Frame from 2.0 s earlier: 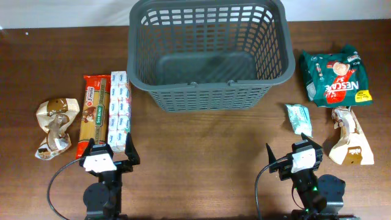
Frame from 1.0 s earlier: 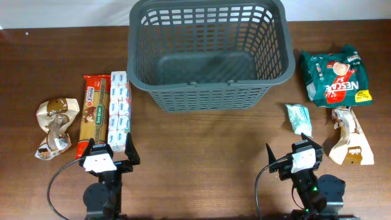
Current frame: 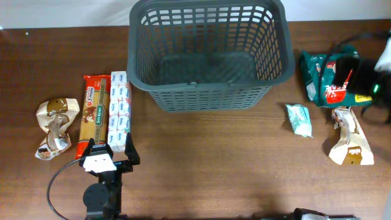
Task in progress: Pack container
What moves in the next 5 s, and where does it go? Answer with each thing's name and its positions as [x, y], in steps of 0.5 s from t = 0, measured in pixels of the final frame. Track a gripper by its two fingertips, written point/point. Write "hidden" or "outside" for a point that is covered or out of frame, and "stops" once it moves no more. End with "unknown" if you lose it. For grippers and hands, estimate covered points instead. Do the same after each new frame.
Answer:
green Nescafe coffee bag: [335, 78] [335, 78] [335, 77] [348, 61] [371, 33] [247, 37] [216, 61] [216, 66] stops
beige and brown snack bag: [351, 136] [351, 136] [351, 136] [351, 136] [351, 136] [351, 136] [351, 136] [351, 136] [351, 136] [350, 135] [360, 103]
robot's right gripper: [342, 57]/[386, 65] [314, 76]/[344, 77] [305, 84]/[331, 80] [319, 81]/[320, 81] [376, 6]/[377, 6] [234, 37]/[235, 36] [210, 76]/[214, 72] [263, 27]/[292, 9] [357, 99]/[383, 105] [337, 131]/[364, 135] [349, 136]/[350, 136]

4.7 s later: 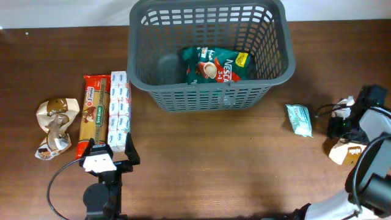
beige and brown snack bag: [349, 134] [367, 83] [296, 37] [222, 39] [206, 58] [206, 68] stops
small light teal packet: [299, 120] [299, 120] [299, 120] hidden hidden [299, 120] [299, 120] [300, 120] [275, 92] [242, 58] [227, 61]
robot's right gripper: [333, 136]/[356, 140] [353, 122]/[353, 122] outside [219, 43]/[219, 43] [215, 53]/[228, 39] [361, 48]/outside [289, 114]/[310, 113] [294, 122]/[301, 122] [325, 73]/[327, 73] [243, 20]/[245, 18] [219, 56]/[231, 43]

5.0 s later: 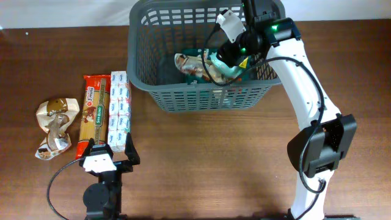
small light teal packet: [227, 65] [235, 69] [243, 73] stops
Kleenex tissue multipack: [120, 111] [120, 111] [120, 111] [120, 111] [120, 111] [120, 111] [114, 98] [111, 51] [158, 29] [207, 48] [208, 50]
robot's left gripper: [95, 139]/[126, 134] [95, 139]/[126, 134] [94, 138]/[126, 133] [54, 125]/[94, 112] [67, 105]/[102, 96] [102, 115]/[126, 114] [117, 122]/[121, 122] [81, 33]/[87, 34] [188, 20]/[191, 27] [181, 37]/[194, 65] [38, 22]/[90, 52]
robot's right gripper: [218, 56]/[232, 43] [321, 22]/[356, 19] [343, 33]/[378, 41] stops

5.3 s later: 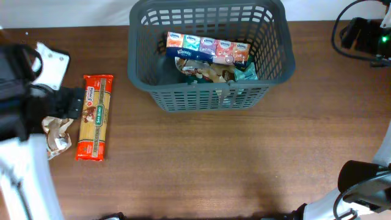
red and gold spaghetti packet: [95, 117] [95, 117] [94, 113] [92, 92] [94, 44] [199, 12] [206, 50] [202, 62] stops
robot's left gripper: [34, 87]/[77, 96] [76, 121]/[104, 121] [89, 122]/[103, 121] [102, 115]/[105, 115] [68, 23]/[72, 24] [187, 20]/[188, 24] [198, 47]/[200, 60] [156, 12]/[174, 46] [11, 63]/[61, 78] [23, 123]/[57, 119] [45, 131]/[72, 127]

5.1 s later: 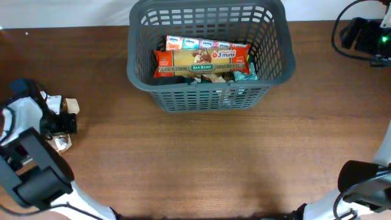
crumpled beige and brown snack bag: [56, 128] [61, 125] [49, 52] [151, 27] [204, 39] [204, 63] [200, 73] [198, 77] stops
robot's left gripper: [48, 134]/[74, 130] [63, 136]/[64, 135] [48, 65]/[51, 65] [168, 9]/[170, 11] [195, 49]/[199, 58] [183, 31]/[197, 51] outside/[131, 25] outside/[72, 13] outside/[44, 15] stops
robot's right gripper: [342, 33]/[376, 42] [342, 33]/[376, 41] [342, 33]/[376, 42] [342, 33]/[376, 42] [342, 33]/[376, 42] [342, 33]/[376, 42] [342, 33]/[376, 42] [342, 33]/[376, 42] [342, 33]/[376, 42] [265, 34]/[301, 25] [328, 55]/outside

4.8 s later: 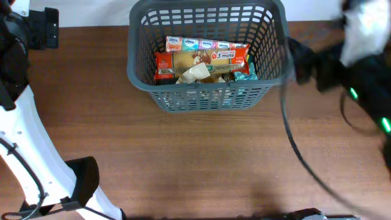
robot's left gripper: outside/[44, 15] outside/[44, 16] outside/[44, 16] outside/[44, 16] outside/[44, 16] outside/[53, 27] [41, 81]/[88, 72] [82, 137]/[115, 128] [95, 143]/[127, 137] stops
robot's right gripper: [294, 40]/[347, 17] [313, 99]/[364, 94] [288, 133]/[325, 130] [283, 137]/[317, 133] stops

